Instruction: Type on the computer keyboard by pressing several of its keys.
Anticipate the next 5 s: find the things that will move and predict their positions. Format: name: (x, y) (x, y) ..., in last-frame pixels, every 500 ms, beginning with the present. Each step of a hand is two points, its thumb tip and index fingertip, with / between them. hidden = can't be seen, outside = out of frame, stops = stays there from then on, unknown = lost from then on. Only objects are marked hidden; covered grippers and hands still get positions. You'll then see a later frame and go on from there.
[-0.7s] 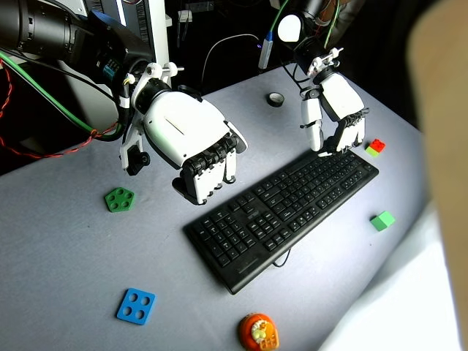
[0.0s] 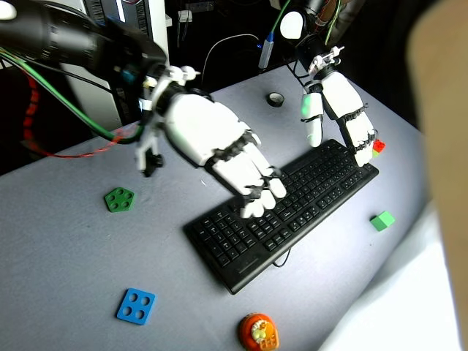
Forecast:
left robot hand: (256, 145)/(281, 194) (283, 156)/(300, 203) (296, 162)/(309, 203) (299, 164)/(309, 200) (300, 164)/(308, 199) (300, 164)/(308, 198) (300, 164)/(310, 202) (302, 164)/(312, 207) (302, 157)/(310, 199) (300, 153)/(308, 194) (298, 152)/(306, 194)
right robot hand: (314, 144)/(361, 164) (295, 146)/(333, 171) (289, 147)/(322, 174) (292, 149)/(324, 174) (294, 149)/(323, 175) (295, 149)/(325, 174) (298, 150)/(331, 174) (300, 151)/(338, 175) (300, 147)/(341, 177) (298, 145)/(346, 179) (299, 152)/(351, 179)

